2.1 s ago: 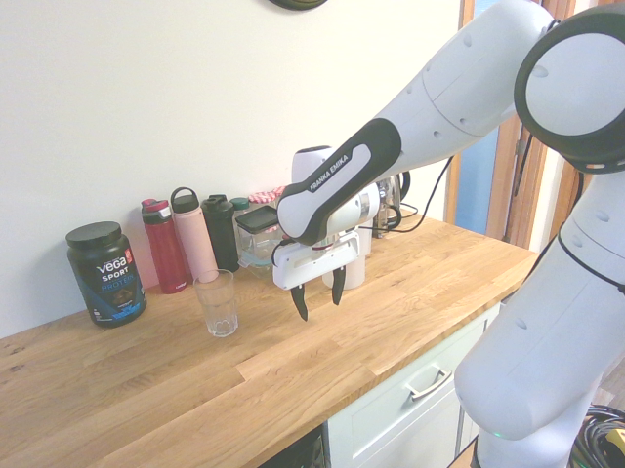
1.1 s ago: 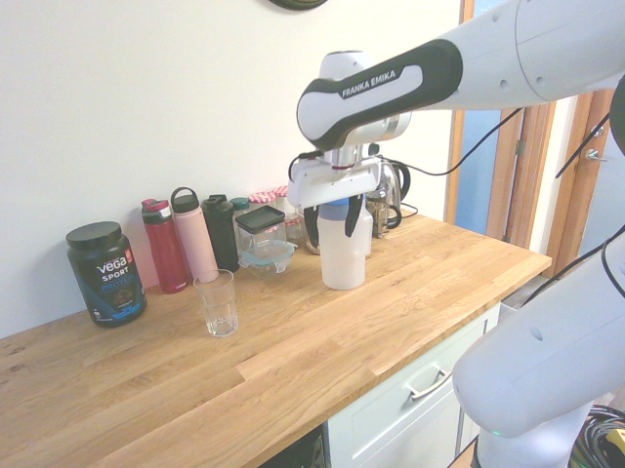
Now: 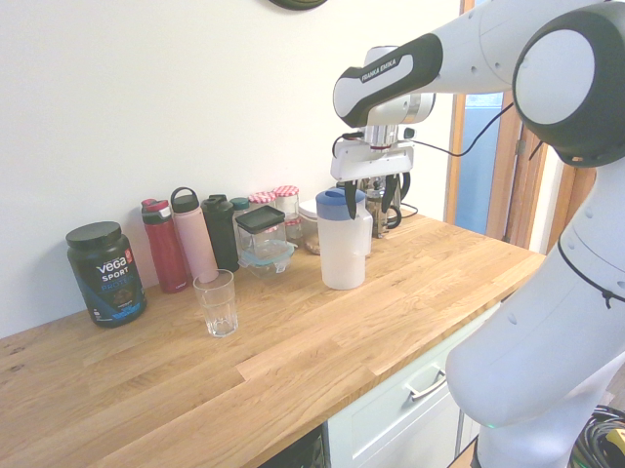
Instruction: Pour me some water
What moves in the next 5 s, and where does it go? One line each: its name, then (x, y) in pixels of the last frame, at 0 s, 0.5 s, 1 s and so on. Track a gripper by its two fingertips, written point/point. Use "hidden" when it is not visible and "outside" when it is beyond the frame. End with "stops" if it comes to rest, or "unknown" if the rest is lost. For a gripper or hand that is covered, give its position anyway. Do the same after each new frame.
translucent pitcher with blue lid: (343, 241) (343, 241) (343, 241) (343, 241) (341, 241) (342, 242) (343, 238) (328, 235) (297, 253) (277, 264) (278, 261)
robot gripper: (353, 219)/(384, 213) (355, 231)/(383, 222) (351, 235)/(377, 225) (354, 235)/(374, 227) (359, 234)/(370, 229) (362, 231)/(370, 226) (362, 219)/(371, 215) (348, 213)/(357, 208) (315, 228)/(323, 222) (292, 237)/(300, 230) (289, 233)/(295, 225)

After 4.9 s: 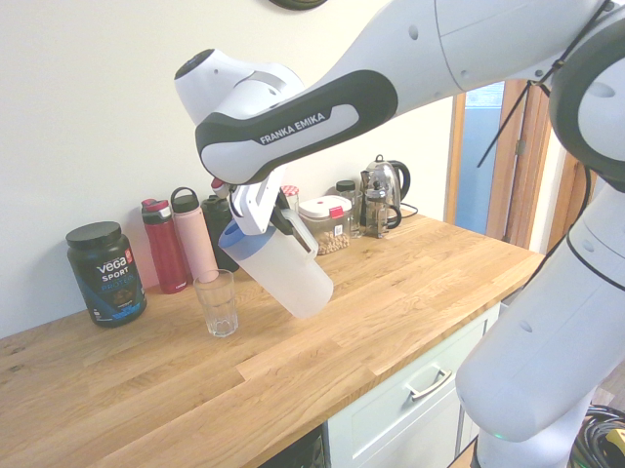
translucent pitcher with blue lid: (278, 262) (278, 259) (278, 257) (277, 262) (276, 267) (277, 265) (282, 256) (286, 248) (305, 241) (340, 228) (350, 231)
robot gripper: (290, 234)/(297, 226) (285, 230)/(292, 223) (280, 228)/(287, 220) (277, 232)/(285, 223) (274, 237)/(282, 226) (277, 234)/(286, 224) (287, 225)/(295, 216) (297, 216)/(304, 208) (324, 215)/(332, 210) (363, 209)/(371, 205) (371, 217)/(379, 213)

